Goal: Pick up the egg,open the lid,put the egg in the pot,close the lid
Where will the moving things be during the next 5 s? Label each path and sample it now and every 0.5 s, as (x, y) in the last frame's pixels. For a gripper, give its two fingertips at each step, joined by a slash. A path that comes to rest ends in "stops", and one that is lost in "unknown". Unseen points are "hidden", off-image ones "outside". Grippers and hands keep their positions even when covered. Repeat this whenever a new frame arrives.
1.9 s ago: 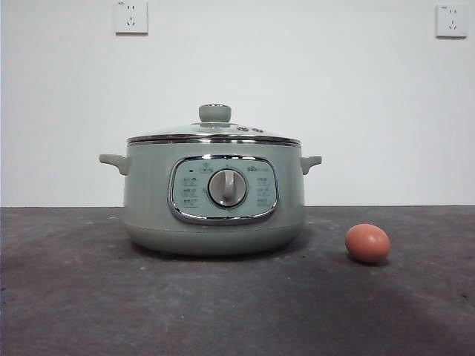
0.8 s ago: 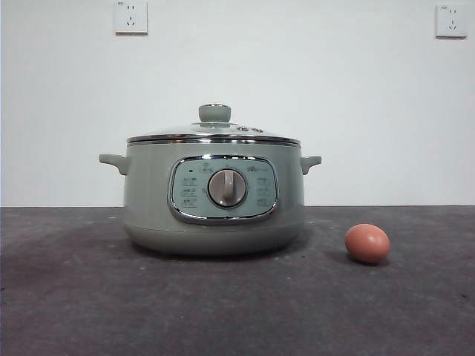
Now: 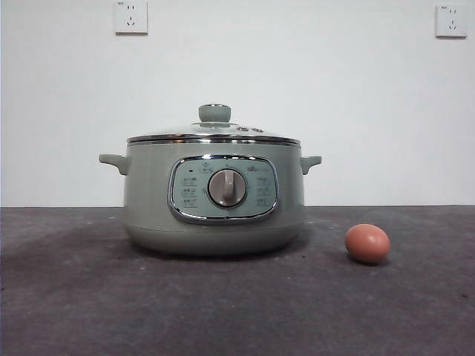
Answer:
glass pot lid with green knob: (214, 129) (214, 129) (214, 129) (214, 129) (212, 124) (165, 28) hidden hidden hidden hidden hidden
brown egg: (367, 243) (367, 243) (367, 243) (367, 243) (367, 243) (367, 243) (367, 243) (368, 243) (370, 232) (359, 164) (308, 108)
left gripper: outside (162, 39)/(204, 10) (190, 104)/(232, 85) (200, 121)/(233, 116) (199, 114)/(229, 111) outside outside outside outside outside outside
right gripper: outside outside outside outside outside (408, 63)/(472, 98) (356, 171)/(422, 188) (337, 235)/(401, 240) (350, 231)/(390, 230) (341, 161)/(380, 160) (292, 104)/(326, 106)

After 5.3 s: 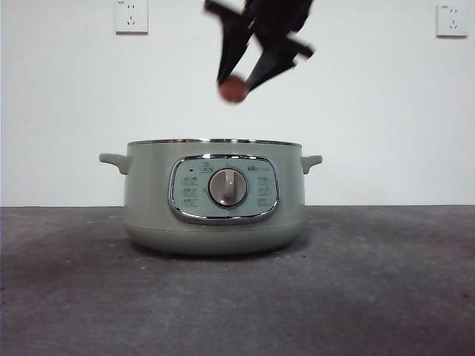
glass pot lid with green knob: hidden hidden hidden hidden (120, 16) (191, 87) (213, 119) (214, 128) stops
left gripper: outside outside outside outside outside (176, 71)/(210, 66) (200, 109)/(231, 106) (202, 119)/(233, 116) (200, 121)/(231, 118) (180, 74)/(219, 56) outside
right gripper: (219, 83)/(248, 90) (199, 175)/(228, 177) (190, 190)/(234, 193) outside outside outside outside outside outside outside outside

